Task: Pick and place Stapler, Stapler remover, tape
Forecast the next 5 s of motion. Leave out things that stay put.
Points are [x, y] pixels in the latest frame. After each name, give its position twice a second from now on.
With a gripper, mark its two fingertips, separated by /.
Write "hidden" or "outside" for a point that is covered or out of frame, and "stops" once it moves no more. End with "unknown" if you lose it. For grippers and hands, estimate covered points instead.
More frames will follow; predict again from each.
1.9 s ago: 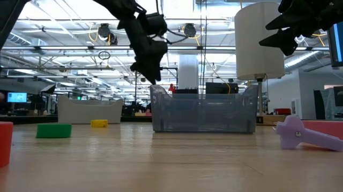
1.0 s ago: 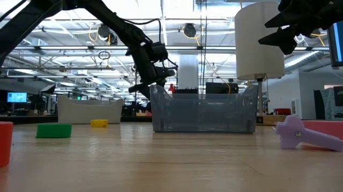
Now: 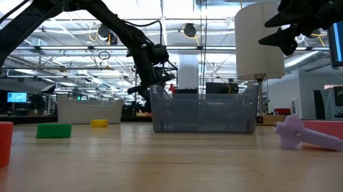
small blue staple remover: hidden hidden hidden hidden hidden [121, 71] [110, 94] [109, 101] [108, 103] stops
robot's left gripper: [155, 107]/[162, 105] [154, 116]/[161, 114] [152, 124]/[160, 122] [150, 125]/[156, 124] [151, 107]/[153, 107] [120, 75]/[122, 75] [109, 97]/[111, 97] [110, 102]/[112, 102] [109, 102]/[111, 103] [109, 106]/[110, 106] [109, 105]/[110, 106]

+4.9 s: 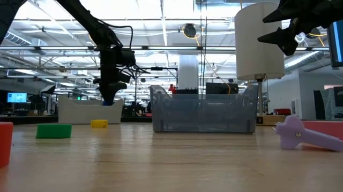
robot's left gripper: [109, 105]/[110, 106] [111, 105]/[113, 105] [111, 104]/[112, 105] [112, 105]/[112, 105] [112, 104]/[113, 106] [111, 104]/[112, 106] [112, 104]/[112, 106] [118, 84]/[120, 85] [111, 64]/[107, 60] [101, 93]/[93, 93] [109, 104]/[98, 106]

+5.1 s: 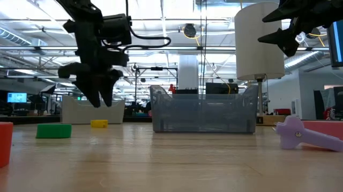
small yellow stapler: [99, 123] [99, 123] [99, 123] [103, 112] [108, 97] [111, 86] [110, 94] [109, 99] [109, 100] [112, 100] [113, 103]
robot's left gripper: [110, 106]/[100, 108] [106, 124]/[93, 127] [102, 128]/[93, 130] [109, 117]/[106, 117] [122, 84]/[122, 85] [110, 88]/[110, 88] [111, 95]/[110, 95] [109, 102]/[108, 103] [110, 101]/[108, 103] [112, 102]/[111, 103] [111, 104]/[110, 105]

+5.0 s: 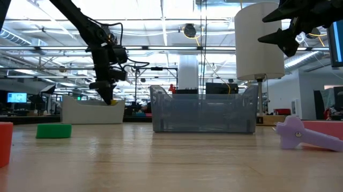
robot's left gripper: [111, 104]/[110, 105] [112, 103]/[110, 105] [110, 96]/[108, 99] [140, 73]/[139, 73] [188, 51]/[189, 51] [188, 71]/[190, 70] [152, 58]/[154, 55] [120, 59]/[122, 54] [108, 61]/[110, 57] stops
robot's right gripper: [262, 23]/[258, 41] [262, 23]/[258, 41] [262, 23]/[258, 41] [261, 21]/[257, 39] [258, 9]/[254, 29] [254, 9]/[251, 29] outside/[230, 8] outside/[198, 6] [169, 21]/[176, 23] [165, 62]/[173, 59] [176, 93]/[182, 88]

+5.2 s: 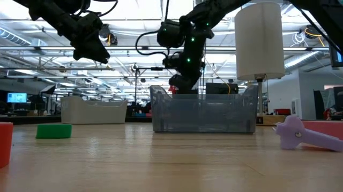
robot's right gripper: [183, 97]/[189, 90] [189, 100]/[197, 94] [184, 105]/[194, 102] [181, 106]/[193, 106] [180, 105]/[193, 106] [170, 105]/[183, 110] [174, 109]/[187, 115] [176, 109]/[189, 113] [183, 112]/[196, 116] [186, 113]/[199, 116] [189, 115]/[202, 117]

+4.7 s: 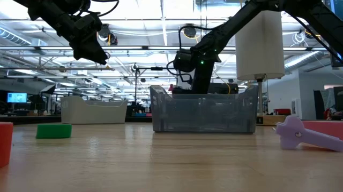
robot's right gripper: [188, 114]/[201, 117] [191, 116]/[205, 118] [189, 117]/[203, 119] [190, 107]/[201, 106] [191, 109]/[196, 106] [193, 110]/[195, 108] [198, 111]/[199, 109] [198, 112]/[200, 110] [199, 117]/[201, 116] [199, 123]/[201, 121] [202, 127]/[204, 126]

